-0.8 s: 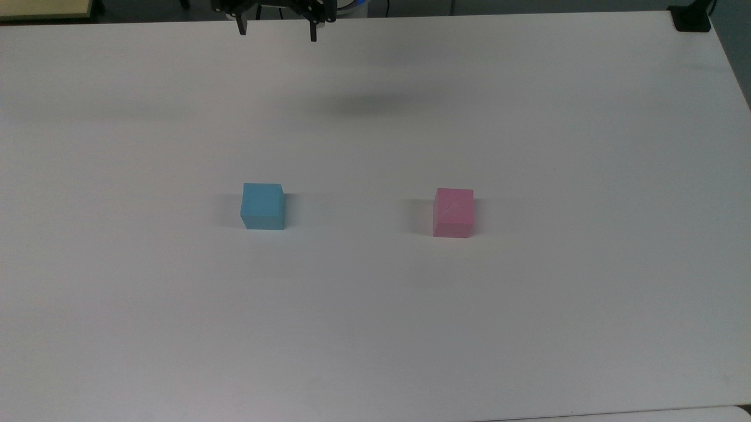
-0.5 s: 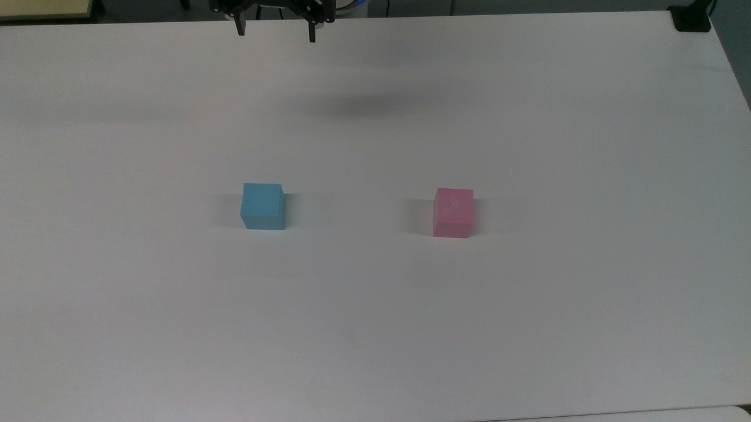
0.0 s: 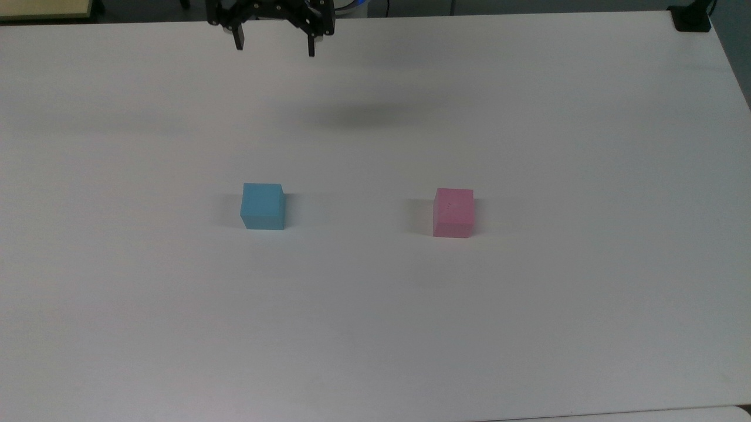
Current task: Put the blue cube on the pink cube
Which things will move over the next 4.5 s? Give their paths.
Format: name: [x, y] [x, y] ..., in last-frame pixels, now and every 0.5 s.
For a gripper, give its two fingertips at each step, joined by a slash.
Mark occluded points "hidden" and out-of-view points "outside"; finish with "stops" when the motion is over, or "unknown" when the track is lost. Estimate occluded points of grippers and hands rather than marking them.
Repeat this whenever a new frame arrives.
blue cube: [263, 206] [263, 206] [267, 207] [265, 207] [280, 200] [393, 186] [444, 188] [452, 191] [455, 192] [458, 196]
black robot gripper: [239, 49]/[311, 56] [222, 142]/[289, 150] [235, 182]/[296, 187] [241, 214]/[294, 215] [258, 204]/[302, 205] [371, 189]/[415, 188] [423, 192]/[467, 191] [431, 194]/[475, 193] [430, 193]/[479, 196] [426, 192]/[486, 196]

